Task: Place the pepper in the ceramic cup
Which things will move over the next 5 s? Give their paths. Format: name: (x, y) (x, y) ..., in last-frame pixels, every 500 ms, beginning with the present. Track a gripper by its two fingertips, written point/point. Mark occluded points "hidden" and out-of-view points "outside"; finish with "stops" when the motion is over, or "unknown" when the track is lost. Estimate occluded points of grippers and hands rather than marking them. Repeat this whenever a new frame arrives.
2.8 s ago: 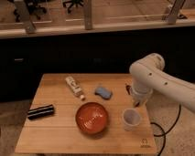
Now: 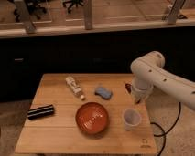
dark red pepper: (129, 89) (129, 88) (129, 88) (129, 88) (130, 87) (129, 88) (128, 89) (128, 91) (126, 94) (124, 98) (125, 102)
robot's right gripper: (137, 104)/(135, 105) (137, 103)/(135, 104) (138, 102)/(136, 103) (142, 101)/(131, 105) (139, 103)/(136, 103) (137, 103)/(136, 103) (137, 104)/(136, 104) (137, 106)/(136, 106) (134, 109)/(133, 110) (133, 115)/(132, 115) (135, 118)/(133, 119)

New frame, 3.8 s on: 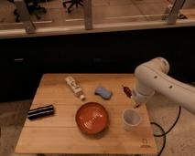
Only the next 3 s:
dark red pepper: (127, 92) (124, 97) (125, 100) (126, 104) (127, 110) (129, 116) (129, 117)
robot's right gripper: (136, 108)/(135, 108) (133, 112)/(131, 113) (134, 117)/(133, 118) (135, 121)/(134, 121) (136, 127)/(134, 127) (137, 134)/(135, 135) (138, 136)/(136, 136)

